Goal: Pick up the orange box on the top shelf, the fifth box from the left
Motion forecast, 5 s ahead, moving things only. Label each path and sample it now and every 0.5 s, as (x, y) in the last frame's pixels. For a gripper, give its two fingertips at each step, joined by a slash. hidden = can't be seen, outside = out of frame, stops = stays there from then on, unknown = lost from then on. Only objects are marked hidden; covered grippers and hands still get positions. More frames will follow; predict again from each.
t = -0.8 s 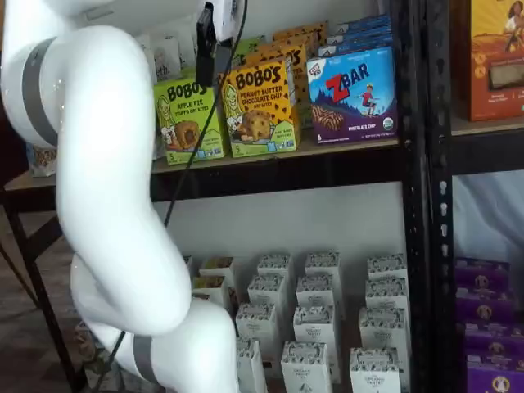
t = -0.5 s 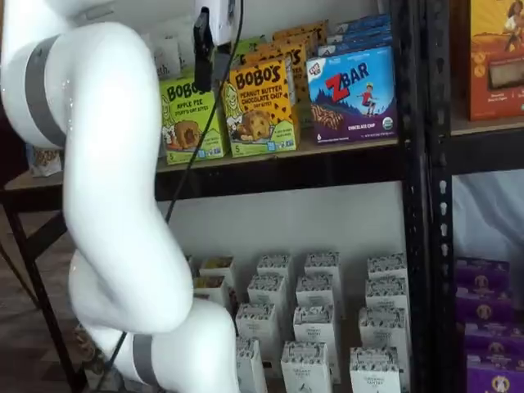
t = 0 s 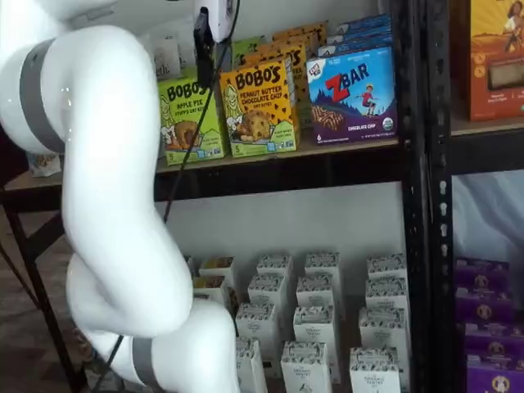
gripper: (206, 84)/(222, 69) (219, 74)/(234, 53) (234, 68)/(245, 44) (238, 65)/(250, 46) (245, 64)/(256, 45) (263, 68)/(273, 50) (268, 80)/(277, 63) (270, 86)/(279, 70) (269, 87)/(277, 74) (269, 87)/(276, 78) (269, 87)/(275, 78)

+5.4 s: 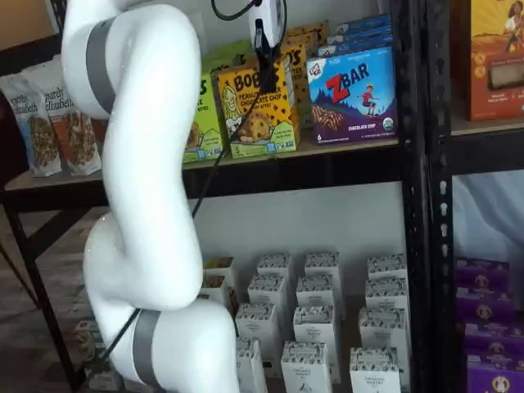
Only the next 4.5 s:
orange Bobo's oat bites box: (260, 107) (260, 107) (259, 107) (257, 106) (253, 105) (247, 108) (241, 122) (235, 141) (229, 150) (226, 154)
gripper: (269, 87)/(275, 78) (269, 87)/(274, 80) (270, 86)/(272, 83) (270, 86)/(272, 83) (265, 82)/(267, 79) (257, 82)/(259, 78) (253, 97)/(255, 93) (247, 118)/(250, 114) (242, 128)/(245, 124) (239, 132)/(242, 128)

